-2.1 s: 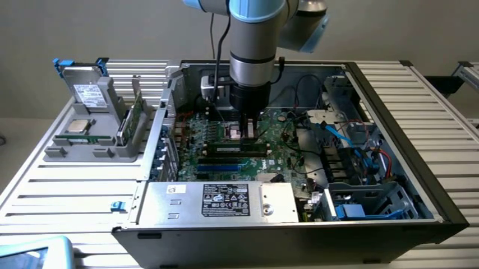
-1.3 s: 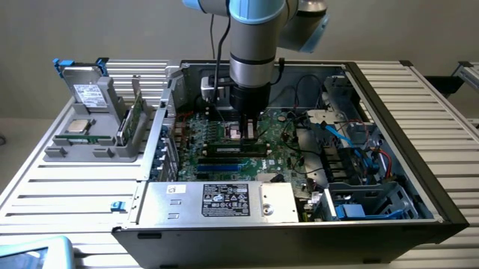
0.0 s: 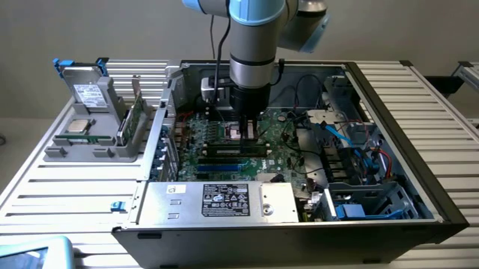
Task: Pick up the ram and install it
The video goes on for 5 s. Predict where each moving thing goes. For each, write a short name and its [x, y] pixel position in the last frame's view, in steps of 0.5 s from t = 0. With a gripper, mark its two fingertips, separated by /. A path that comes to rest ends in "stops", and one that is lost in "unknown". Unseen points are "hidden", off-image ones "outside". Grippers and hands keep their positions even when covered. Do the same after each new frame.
black robot gripper: [245, 152]/[243, 144] [246, 149]/[244, 141] [249, 144]/[247, 136] [254, 137]/[251, 131] [254, 137]/[251, 131] [254, 136]/[252, 131] [254, 135]/[252, 132] [254, 135]/[252, 132] [254, 136]/[253, 133] [255, 138]/[254, 135] [256, 140]/[254, 137]

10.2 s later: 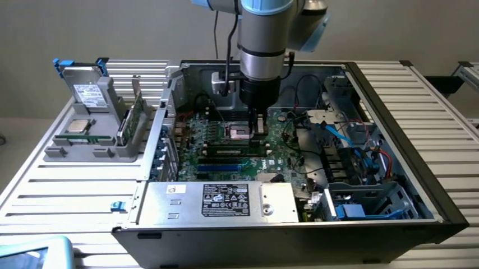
black robot gripper: [254, 148]/[252, 145] [254, 148]/[252, 146] [252, 147]/[250, 144] [246, 144]/[245, 141] [239, 145]/[238, 142] [235, 146]/[235, 143] stops

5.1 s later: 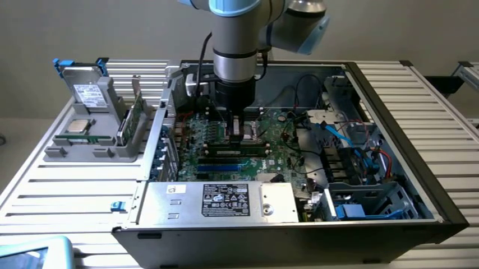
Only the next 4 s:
black robot gripper: [234, 149]/[234, 146] [237, 146]/[236, 143] [239, 143]/[239, 140] stops

